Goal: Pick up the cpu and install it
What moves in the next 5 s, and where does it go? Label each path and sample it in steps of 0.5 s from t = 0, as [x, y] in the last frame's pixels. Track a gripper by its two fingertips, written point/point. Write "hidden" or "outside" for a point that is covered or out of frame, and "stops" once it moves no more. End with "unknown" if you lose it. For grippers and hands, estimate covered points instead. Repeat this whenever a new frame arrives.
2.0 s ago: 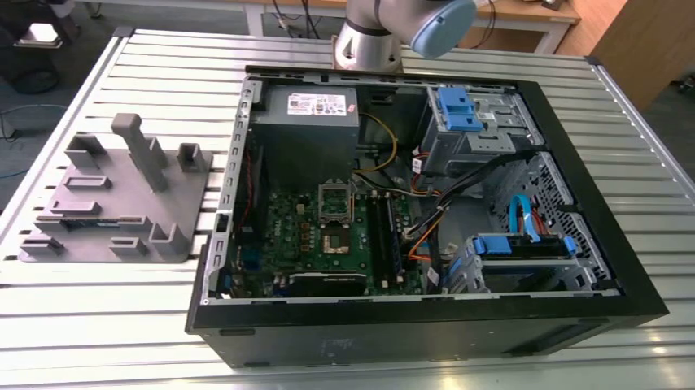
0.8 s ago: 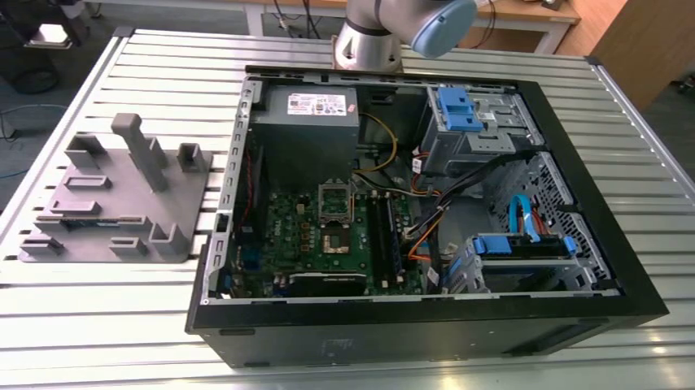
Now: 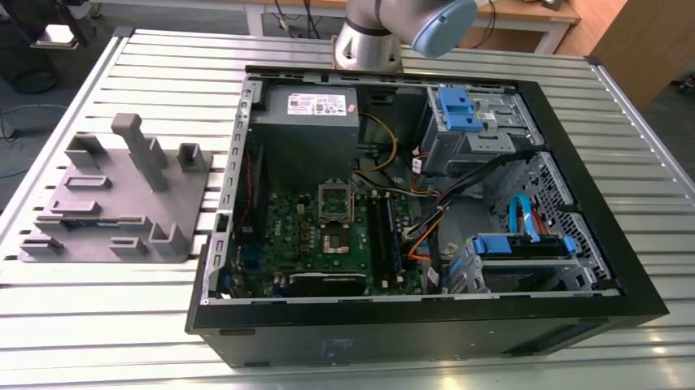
silver square CPU: [57, 35] [60, 35] [65, 36] [71, 36] [74, 36] [78, 37] [82, 37] [85, 38] [88, 38] [93, 38] [97, 38]
gripper: [90, 64]/[50, 64] [93, 64]/[54, 64] [97, 64]/[57, 64] [101, 64]/[61, 65] [105, 64]/[65, 65] [108, 64]/[69, 65] [112, 64]/[72, 65] [116, 64]/[76, 65] [119, 64]/[80, 65] [123, 64]/[83, 65] [126, 64]/[87, 65]

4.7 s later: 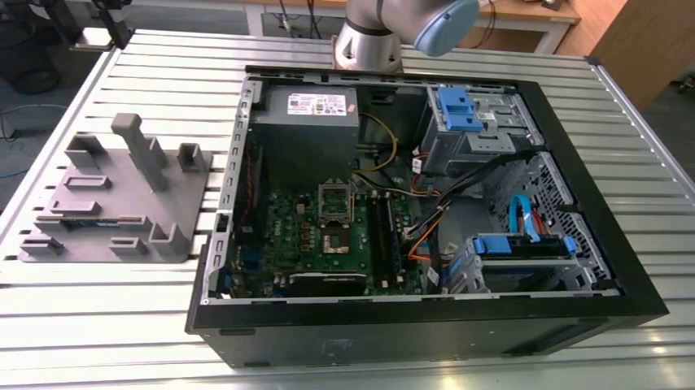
silver square CPU: [94, 38] [98, 39] [103, 39] [107, 39] [110, 39] [115, 40] [119, 40] [123, 40] [127, 40] [131, 40] [135, 40]
gripper: [124, 64]/[85, 65] [128, 64]/[89, 65] [131, 65]/[92, 65] [135, 65]/[96, 65] [139, 65]/[100, 65] [142, 65]/[103, 65] [146, 65]/[107, 65] [150, 65]/[111, 65] [153, 65]/[114, 65] [157, 65]/[118, 65] [161, 65]/[122, 65]

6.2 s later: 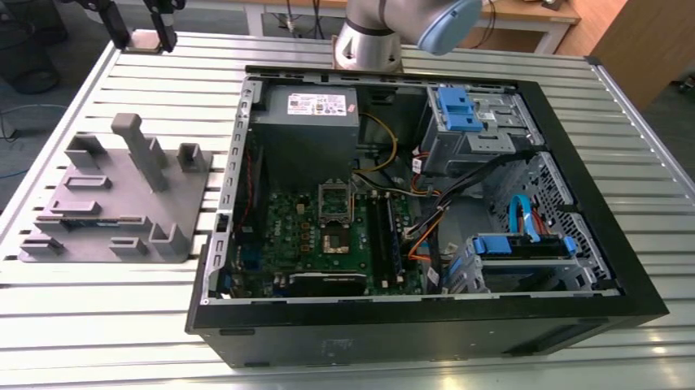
silver square CPU: [144, 41] [148, 42] [151, 42] [154, 42] [158, 42] [162, 43] [166, 43] [170, 43] [174, 43] stops
gripper: [169, 65]/[130, 65] [172, 65]/[134, 65] [176, 65]/[138, 65] [180, 65]/[141, 65] [183, 65]/[145, 66] [187, 65]/[148, 66] [190, 65]/[152, 66] [194, 65]/[155, 66] [198, 65]/[159, 66] [201, 65]/[163, 66] [204, 65]/[165, 66]

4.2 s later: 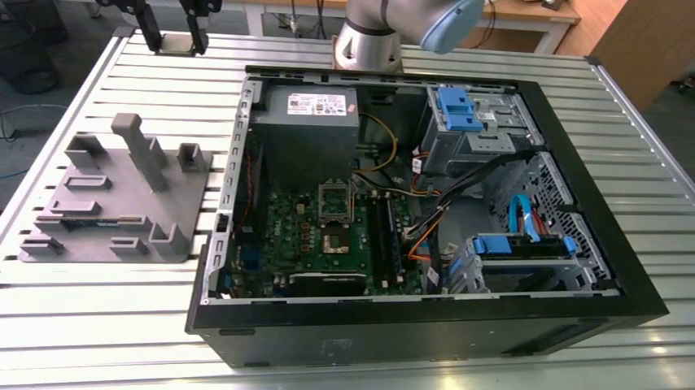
silver square CPU: [176, 43] [178, 43] [179, 43] [181, 43] [184, 43] [190, 44] [197, 44] [203, 44] [210, 44] [217, 45] [224, 45]
gripper: [200, 65]/[162, 66] [201, 65]/[163, 66] [204, 65]/[166, 66] [205, 65]/[167, 66] [206, 65]/[168, 66] [207, 65]/[169, 66] [212, 65]/[174, 66] [221, 65]/[183, 66] [231, 65]/[193, 65] [240, 65]/[202, 65] [248, 65]/[210, 65]

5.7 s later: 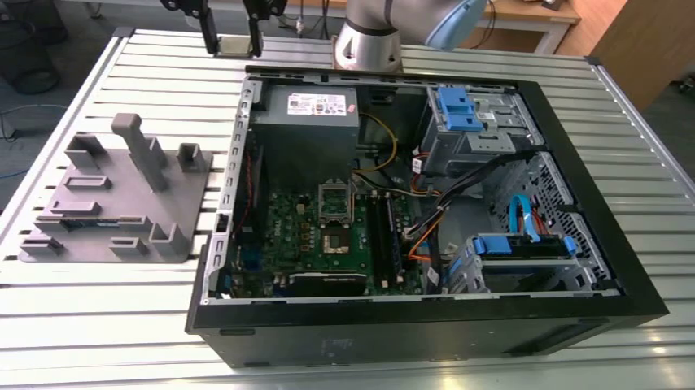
silver square CPU: [235, 46] [235, 46] [237, 46] [240, 46] [243, 46] [245, 46] [248, 46] [250, 47] [251, 47] stops
gripper: [255, 65]/[218, 65] [255, 65]/[218, 65] [258, 65]/[221, 65] [261, 65]/[223, 65] [263, 65]/[225, 65] [265, 65]/[228, 65] [268, 65]/[231, 65] [270, 65]/[233, 65] stops

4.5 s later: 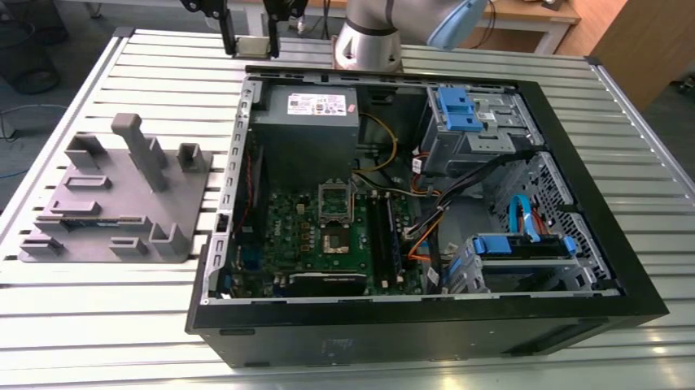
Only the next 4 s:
silver square CPU: [253, 47] [256, 47] [263, 47] [274, 48] [289, 49] [305, 49] [321, 50] [334, 51] [334, 51]
gripper: [272, 65]/[235, 65] [275, 65]/[237, 65] [281, 65]/[244, 65] [292, 65]/[255, 65] [307, 65]/[270, 65] [323, 65]/[286, 65] [339, 65]/[303, 65] [351, 64]/[315, 65] [351, 64]/[315, 65]

